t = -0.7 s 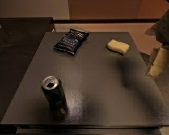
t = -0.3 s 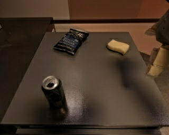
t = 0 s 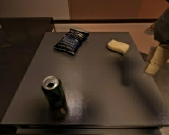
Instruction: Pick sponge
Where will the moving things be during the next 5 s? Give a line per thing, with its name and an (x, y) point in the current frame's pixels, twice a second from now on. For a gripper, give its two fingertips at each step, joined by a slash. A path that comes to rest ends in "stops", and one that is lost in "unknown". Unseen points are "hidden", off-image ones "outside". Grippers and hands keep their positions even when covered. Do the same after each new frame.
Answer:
robot gripper: (148, 74)/(145, 32) (140, 68)/(142, 31) (133, 61)/(139, 31) (128, 54)/(137, 33) (124, 51)/(134, 34) (121, 51)/(131, 35) (118, 51)/(128, 36) (115, 54)/(125, 39) (114, 56)/(123, 41) (114, 56)/(121, 44) (115, 54)/(119, 47)

